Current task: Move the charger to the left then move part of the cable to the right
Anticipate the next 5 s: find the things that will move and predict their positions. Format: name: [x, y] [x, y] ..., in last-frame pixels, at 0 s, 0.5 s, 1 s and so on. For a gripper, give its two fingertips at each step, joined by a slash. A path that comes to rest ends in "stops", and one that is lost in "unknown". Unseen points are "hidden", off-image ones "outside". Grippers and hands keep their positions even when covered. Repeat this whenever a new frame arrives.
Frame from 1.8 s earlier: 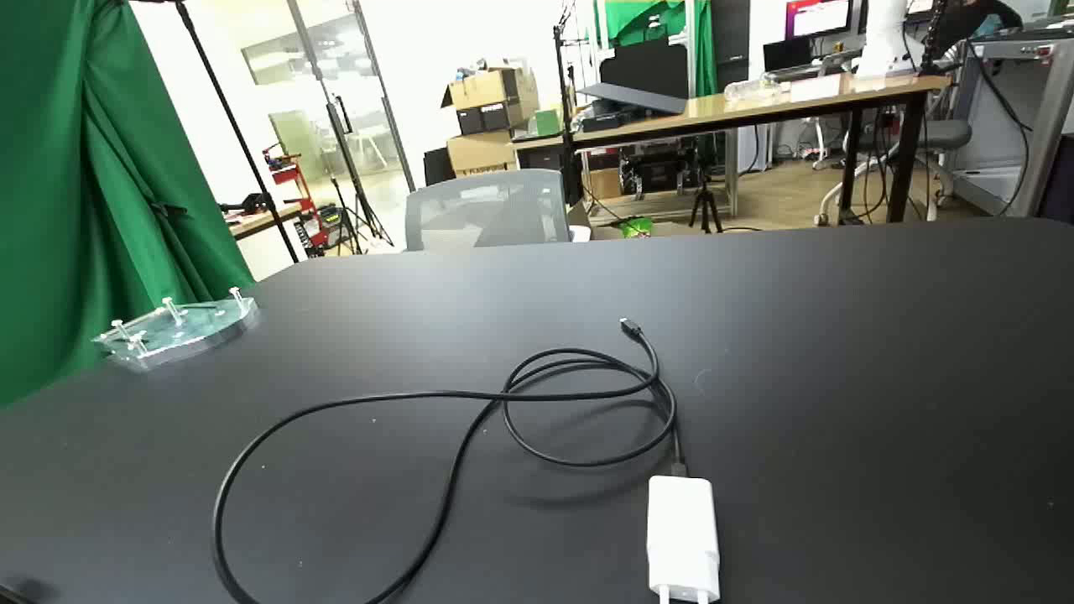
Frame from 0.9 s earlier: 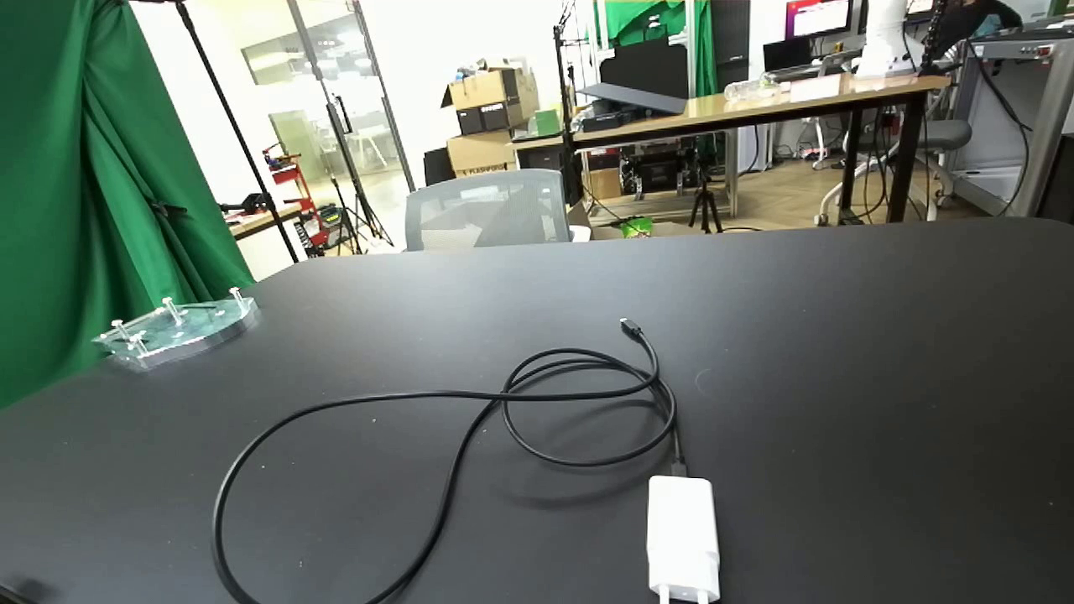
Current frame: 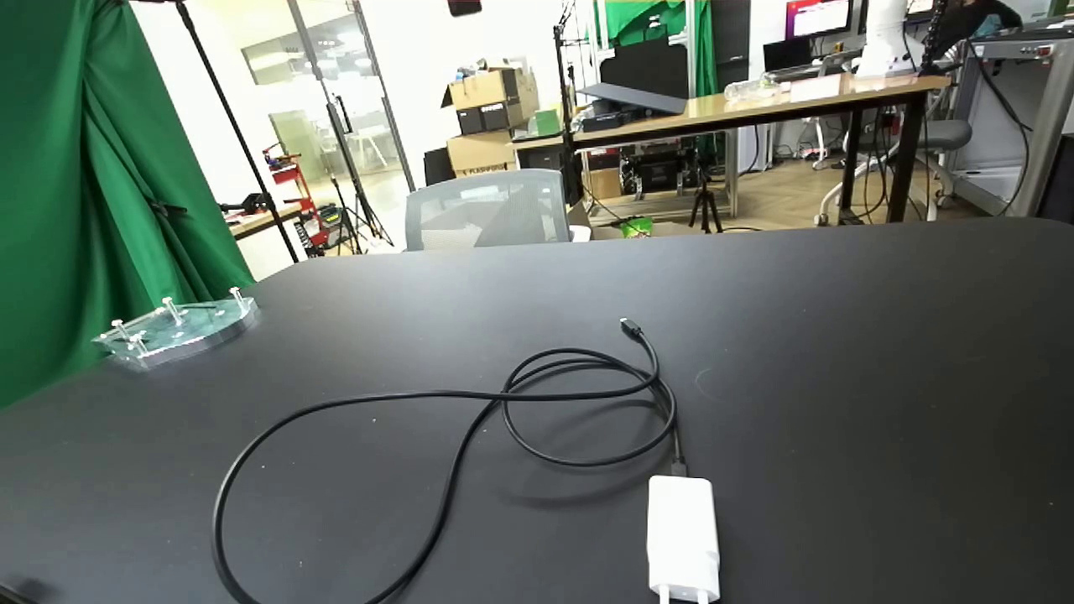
white charger: [683, 542] [683, 542] [683, 542] [683, 542] [683, 542] [683, 542] [683, 542] [676, 521] [718, 428] [717, 350] [653, 309]
black cable: [465, 446] [465, 446] [465, 446] [465, 446] [465, 446] [465, 446] [465, 446] [455, 442] [498, 424] [536, 406] [552, 391]
gripper: outside/[471, 15] [522, 164]/[445, 149] [552, 193]/[474, 174] [579, 325]/[507, 286] [596, 326]/[527, 295] [595, 332]/[530, 303] [584, 369]/[525, 339] [566, 374]/[540, 359] [571, 343]/[566, 341] [558, 251]/[553, 252] [493, 253]/[488, 255]

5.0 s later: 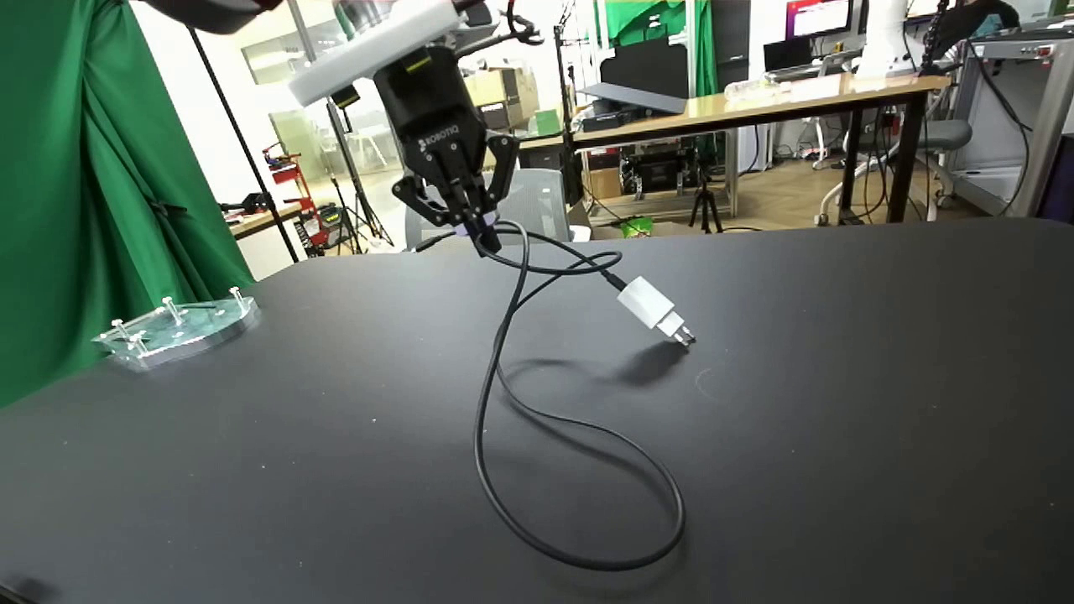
white charger: [653, 309] [648, 310] [602, 312] [577, 315] stops
black cable: [552, 391] [564, 396] [518, 379] [491, 372] [488, 377] [487, 376] [485, 373] [485, 372] stops
gripper: [493, 253]/[488, 255] [490, 264]/[484, 267] [455, 285]/[450, 286] [423, 294]/[418, 294] [422, 317]/[418, 318] [424, 320]/[416, 320] [446, 314]/[404, 317] [472, 292]/[395, 314] [479, 328]/[418, 344] [470, 343]/[456, 346] [465, 333]/[459, 334]

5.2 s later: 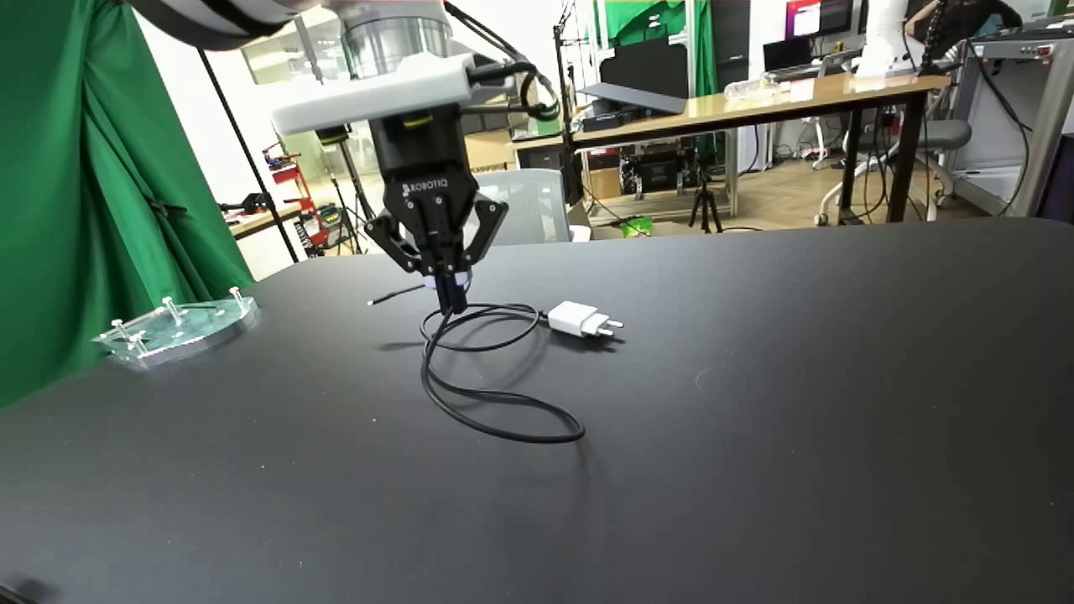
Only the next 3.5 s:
black cable: [480, 361] [474, 351] [513, 392] [555, 407] [595, 381] [598, 372] [587, 370] [577, 367]
gripper: [458, 312]/[452, 312] [468, 275]/[463, 274] [550, 344]/[545, 341] [633, 389]/[629, 383] [702, 359]/[701, 353] [710, 355]/[707, 313] [731, 327]/[690, 263] [665, 267]/[587, 243]

